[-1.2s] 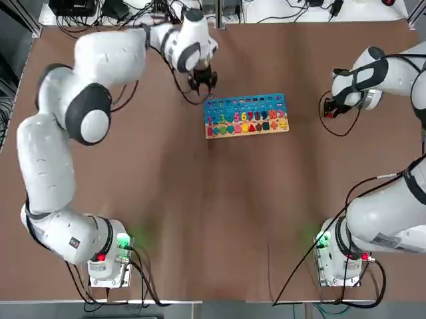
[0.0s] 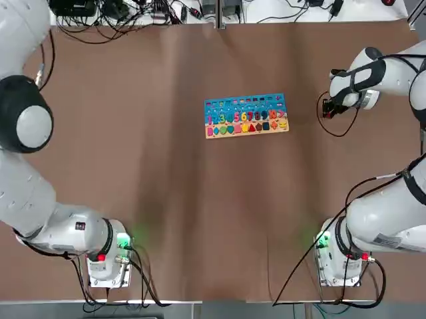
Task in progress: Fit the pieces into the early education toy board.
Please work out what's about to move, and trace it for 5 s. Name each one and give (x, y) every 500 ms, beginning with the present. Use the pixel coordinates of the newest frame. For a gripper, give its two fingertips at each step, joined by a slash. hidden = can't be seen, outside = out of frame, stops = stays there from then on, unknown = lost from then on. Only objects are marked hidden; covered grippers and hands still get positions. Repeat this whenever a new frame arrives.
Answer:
small red minus-sign piece: (328, 116) (323, 114) (318, 112) (307, 111) (290, 108) (284, 103) (282, 102) stops
right gripper: (324, 116)/(331, 118) (319, 115)/(327, 116) (315, 113)/(323, 114) (304, 112)/(311, 113) (287, 109)/(295, 110) (281, 104)/(288, 105) (279, 102)/(286, 104) stops

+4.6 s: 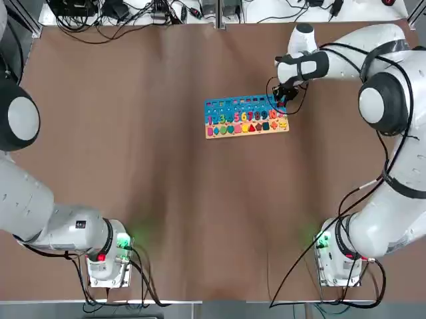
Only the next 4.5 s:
right gripper: (277, 104)/(284, 105) (276, 104)/(284, 105) (276, 104)/(284, 105) (276, 104)/(284, 105) (275, 102)/(286, 103) (273, 99)/(288, 100) (291, 70)/(310, 72) (333, 29)/(357, 35) outside outside

